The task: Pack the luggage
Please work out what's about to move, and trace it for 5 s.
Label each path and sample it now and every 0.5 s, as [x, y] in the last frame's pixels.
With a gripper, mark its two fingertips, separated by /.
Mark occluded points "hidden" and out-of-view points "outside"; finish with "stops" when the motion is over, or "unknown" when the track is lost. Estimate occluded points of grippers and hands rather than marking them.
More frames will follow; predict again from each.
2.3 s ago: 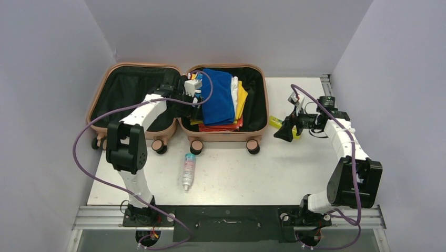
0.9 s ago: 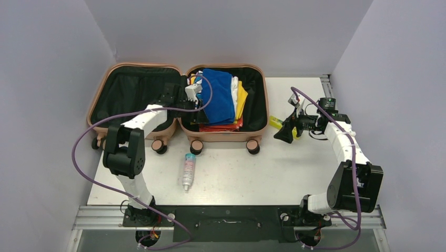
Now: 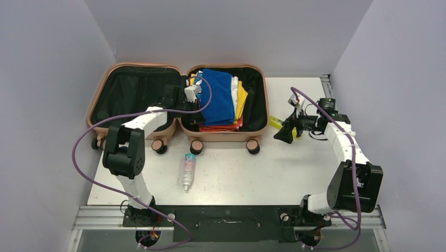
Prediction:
yellow-green bottle: [285, 127] [285, 127] [285, 127] [285, 127] [285, 127] [285, 127] [285, 127] [285, 127] [292, 126] [298, 108] [276, 88]
robot's left gripper: [204, 120]/[204, 120] [200, 114]/[200, 114] [192, 111]/[204, 116] [220, 101]/[220, 102] [222, 114]/[223, 115] [217, 110]/[229, 119] [169, 101]/[184, 109] [161, 120]/[176, 126] [159, 121]/[173, 126] [159, 121]/[173, 125] [156, 120]/[170, 124]
robot's right gripper: [274, 136]/[282, 124] [274, 136]/[282, 124] [274, 136]/[281, 124] [274, 135]/[281, 124] [274, 135]/[282, 123] [286, 121]/[300, 109] [288, 120]/[299, 108] [284, 133]/[293, 123] [287, 132]/[292, 128] [301, 121]/[307, 118] [258, 88]/[265, 88]

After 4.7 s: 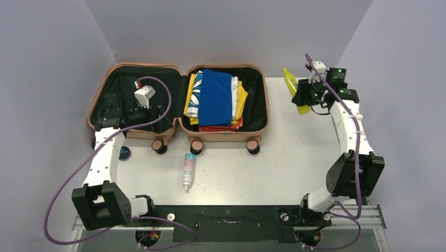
yellow-green bottle: [297, 92] [262, 85] [250, 90] [250, 102] stops
robot's right gripper: [294, 100]/[301, 99] [246, 87]/[253, 88] [247, 96]/[253, 97] [242, 91]/[255, 92] [272, 65]/[287, 67] [271, 87]/[284, 90] [264, 90]/[276, 92] [264, 91]/[275, 92] [264, 97]/[273, 98] [263, 99]/[274, 99] [275, 105]/[288, 105]

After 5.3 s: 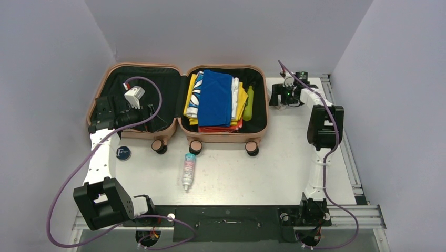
slim white box: [275, 100] [284, 102] [274, 84] [257, 78] [250, 92] [252, 104] [254, 104] [255, 103] [256, 101] stops
white, pink and teal spray bottle: [188, 171] [188, 171] [188, 171] [188, 171] [188, 171] [188, 171] [188, 171] [189, 171] [189, 172] [191, 173] [208, 179]
robot's left gripper: [152, 120]/[166, 123] [152, 120]/[165, 123] [153, 121]/[166, 123] [152, 121]/[165, 124] [153, 122]/[166, 125] [174, 133]/[186, 146] [182, 156]/[191, 170] [183, 161]/[195, 171] [191, 160]/[195, 163] [192, 162]/[195, 165] [220, 174]/[221, 180]
robot's right gripper: [270, 105]/[282, 103] [278, 110]/[282, 110] [284, 84]/[288, 84] [247, 90]/[251, 90] [249, 100]/[253, 99] [248, 99]/[259, 99] [280, 86]/[293, 87] [285, 85]/[298, 86] [286, 85]/[298, 86] [289, 83]/[302, 83] [292, 76]/[306, 75]

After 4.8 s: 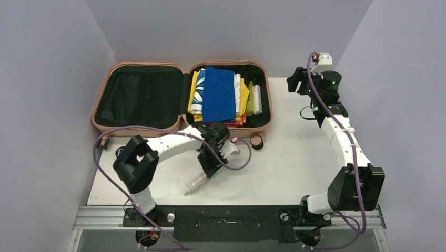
white, pink and teal spray bottle: [201, 181] [225, 174] [226, 169] [225, 164] [225, 164] [226, 161] [234, 110] [242, 117] [241, 123] stops
robot's left gripper: [206, 171]/[209, 176] [233, 167]/[233, 174] [237, 141]/[238, 162] [167, 119]/[181, 136] [129, 139]/[150, 145] [119, 150]/[140, 151] [118, 149]/[138, 150] [116, 153]/[136, 154] [115, 157]/[135, 157] [114, 159]/[135, 159] [113, 154]/[132, 154]
robot's right gripper: [290, 79]/[303, 78] [306, 73]/[321, 72] [295, 85]/[311, 77] [239, 146]/[239, 127] [225, 171]/[221, 155] [227, 166]/[226, 158] [230, 118]/[231, 110] [240, 119]/[240, 111] [242, 126]/[241, 116] [243, 121]/[244, 107] [247, 111]/[251, 94]

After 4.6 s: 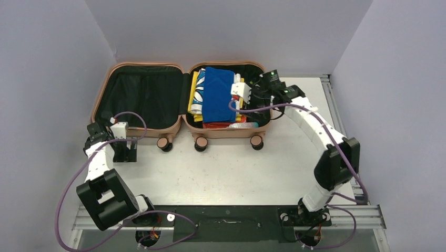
robot's left gripper: [115, 160]/[135, 160] [113, 154]/[132, 153] [115, 155]/[133, 154] [118, 151]/[129, 150] [113, 153]/[131, 152] [118, 156]/[131, 155] [120, 153]/[132, 152] [152, 118]/[163, 124] [224, 96]/[232, 106] [257, 114]/[263, 124] [257, 115]/[263, 124]
robot's right gripper: [245, 114]/[247, 99] [247, 113]/[251, 97] [246, 116]/[250, 101] [246, 117]/[250, 101] [247, 117]/[251, 102] [247, 119]/[251, 103] [249, 119]/[255, 99] [272, 104]/[287, 89] [302, 97]/[322, 92] [303, 101]/[322, 97] [301, 102]/[320, 97]

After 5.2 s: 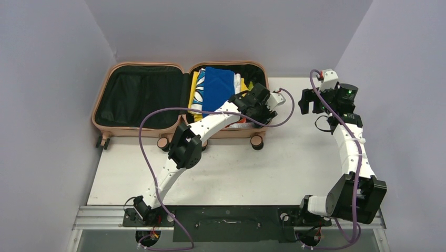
open pink suitcase: [182, 102] [182, 102] [182, 102] [182, 102] [182, 102] [182, 102] [192, 104] [207, 106] [215, 107] stops
folded blue towel: [219, 95] [219, 95] [219, 95] [219, 95] [219, 95] [219, 95] [229, 98] [244, 101] [252, 102] stops
yellow-green bottle: [250, 100] [250, 100] [250, 100] [250, 100] [250, 100] [251, 100] [260, 102] [274, 105] [281, 107] stops
slim white box: hidden hidden [257, 100] [257, 100] [257, 100] [258, 100] [268, 103] [281, 106] [289, 108] stops
white, pink and teal spray bottle: [242, 125] [242, 125] [243, 125] [243, 125] [243, 125] [244, 125] [253, 130] [268, 133] [276, 135] stops
round dark blue tin: hidden hidden [252, 118] [252, 118] [252, 118] [253, 118] [262, 122] [276, 126] [284, 127] stops
robot's left gripper: [257, 115]/[263, 124] [254, 110]/[263, 125] [239, 94]/[252, 107] [163, 99]/[183, 103] [136, 110]/[158, 112] [122, 121]/[144, 121] [119, 120]/[140, 119] [119, 118]/[140, 117] [114, 109]/[134, 107] [121, 112]/[130, 111] [127, 111]/[127, 111]
robot's right gripper: [301, 102]/[319, 98] [300, 103]/[318, 98] [298, 103]/[316, 98] [275, 99]/[291, 92] [264, 102]/[278, 100] [271, 104]/[272, 104] [283, 109]/[284, 109] [302, 114]/[302, 114] [305, 114]/[306, 114] [302, 107]/[308, 107] [301, 108]/[314, 107]

